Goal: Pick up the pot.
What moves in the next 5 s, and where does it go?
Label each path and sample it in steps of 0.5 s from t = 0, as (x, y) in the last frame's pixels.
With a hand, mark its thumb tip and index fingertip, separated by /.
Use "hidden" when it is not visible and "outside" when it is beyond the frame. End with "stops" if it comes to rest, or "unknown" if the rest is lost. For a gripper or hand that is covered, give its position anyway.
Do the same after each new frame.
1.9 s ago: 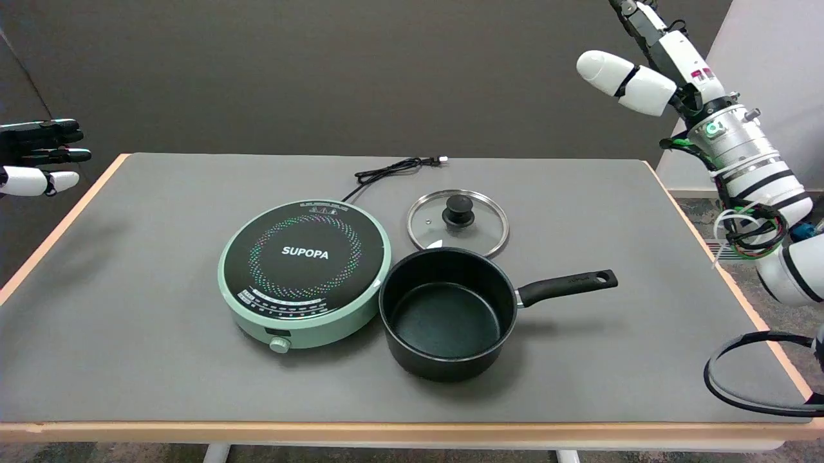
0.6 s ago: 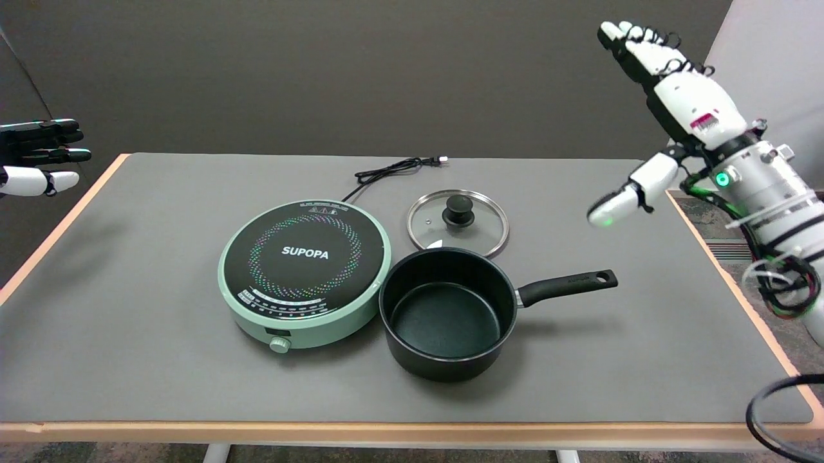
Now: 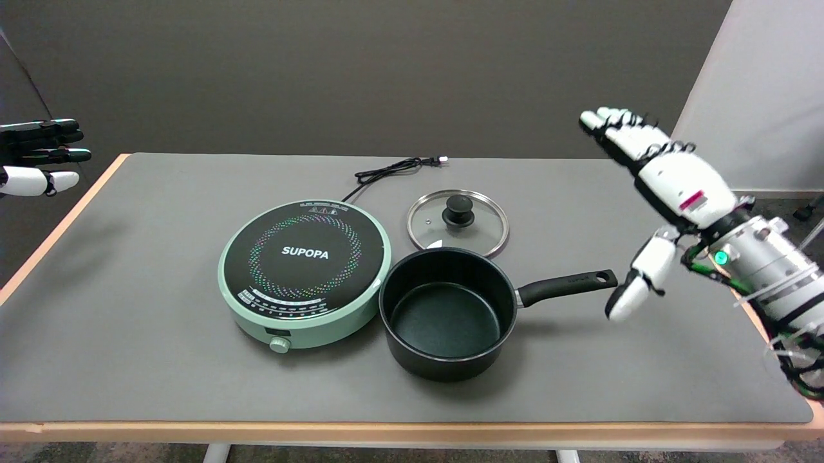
right robot hand: (612, 316)/(583, 117) (601, 368)/(551, 184) (583, 371)/(522, 206) (563, 369)/(513, 210) (548, 366)/(514, 207) (541, 361)/(522, 201) (533, 356)/(529, 194) (528, 358)/(530, 197) (523, 362)/(530, 203) stops

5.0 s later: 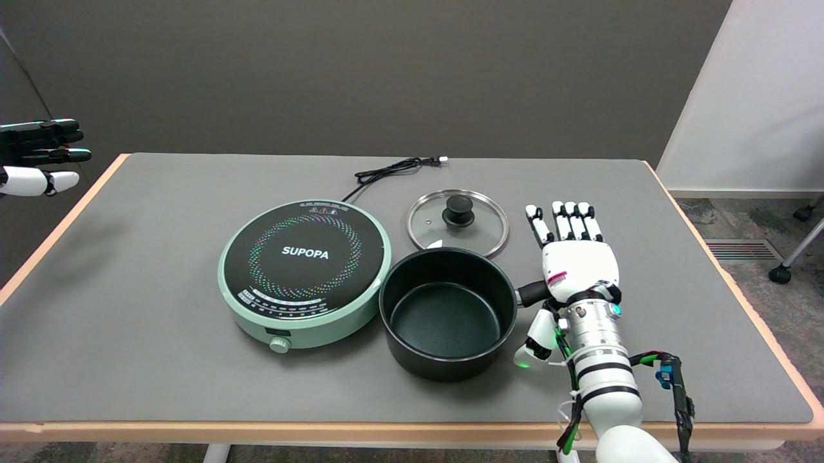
right robot hand: (518, 363)/(530, 207) (514, 361)/(527, 207) (511, 364)/(525, 211) (512, 368)/(525, 216) (511, 368)/(525, 218) (510, 369)/(525, 219) (508, 368)/(525, 221) (508, 366)/(526, 246) (509, 365)/(531, 269) (512, 363)/(542, 282) (518, 356)/(549, 289)

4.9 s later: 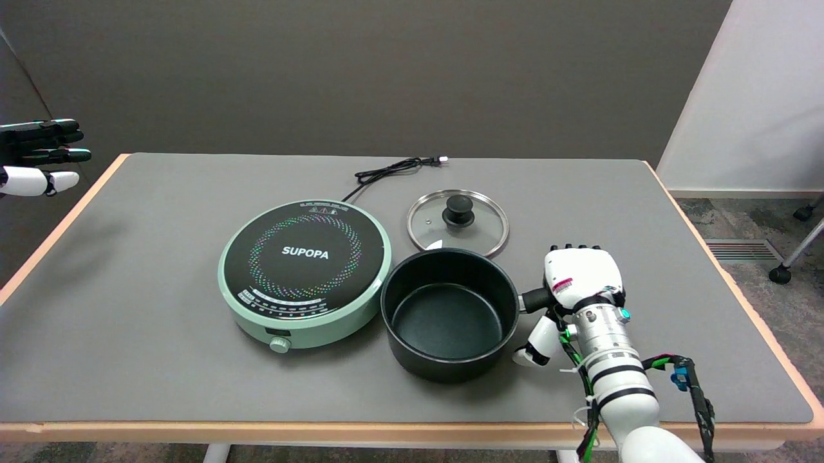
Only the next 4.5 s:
black pot with handle: (461, 313) (461, 312) (462, 312) (462, 311) (465, 310) (474, 308) (483, 307) (482, 306) (480, 303) (479, 282)
right robot hand: (516, 359)/(548, 289) (525, 344)/(551, 289) (533, 330)/(553, 289) (539, 322)/(556, 289) (545, 318)/(563, 287) (555, 314)/(573, 285) (563, 315)/(579, 286) (563, 314)/(577, 286) (560, 311)/(572, 282) (560, 295)/(573, 267)

